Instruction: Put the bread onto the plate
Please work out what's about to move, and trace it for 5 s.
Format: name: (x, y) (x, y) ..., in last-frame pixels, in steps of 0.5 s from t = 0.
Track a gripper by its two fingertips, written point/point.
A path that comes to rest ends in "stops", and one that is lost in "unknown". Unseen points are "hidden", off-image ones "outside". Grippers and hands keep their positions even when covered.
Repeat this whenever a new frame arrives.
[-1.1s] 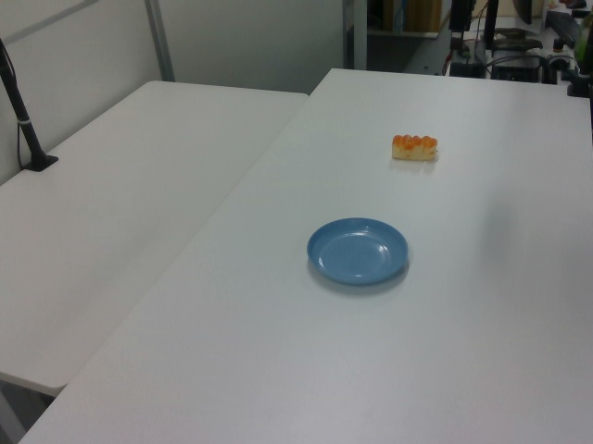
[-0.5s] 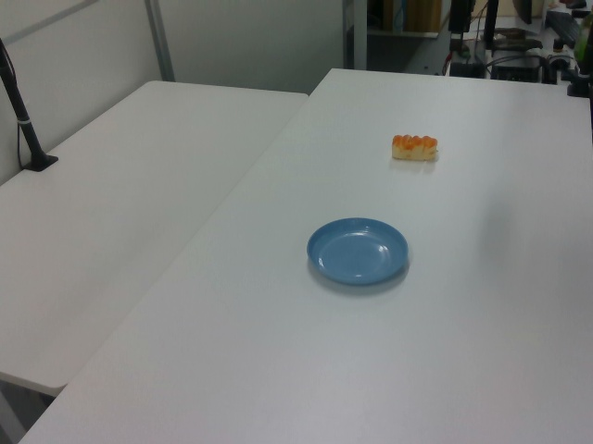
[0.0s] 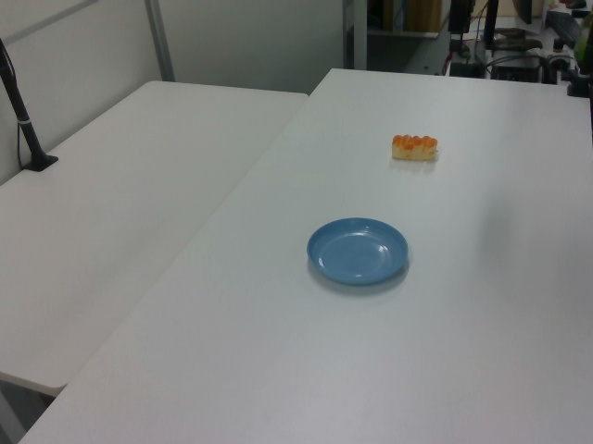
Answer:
bread roll with orange topping: (414, 148) (414, 148) (414, 148) (414, 148) (414, 148) (414, 148) (414, 148) (414, 148) (414, 140) (408, 132) (387, 161)
gripper: (464, 34)/(456, 52) (464, 35)/(456, 52) (464, 35)/(456, 51) (463, 37)/(455, 52) (461, 34)/(455, 50) (455, 48)/(450, 64) (426, 97)/(422, 115) (418, 133)/(413, 152) (414, 146)/(410, 156) (412, 128)/(409, 133) (393, 167)/(387, 173)

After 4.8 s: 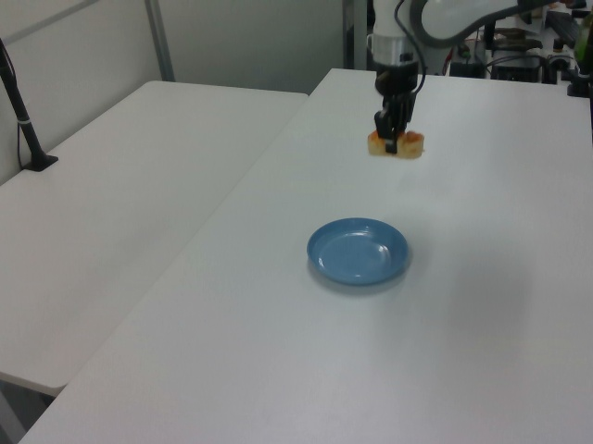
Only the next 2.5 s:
bread roll with orange topping: (396, 144) (375, 185) (360, 224) (356, 245) stops
gripper: (399, 147)/(393, 152) (383, 187)/(375, 193) (364, 229)/(355, 236) (362, 243)/(346, 255) (381, 152)/(348, 166) (444, 56)/(419, 74)

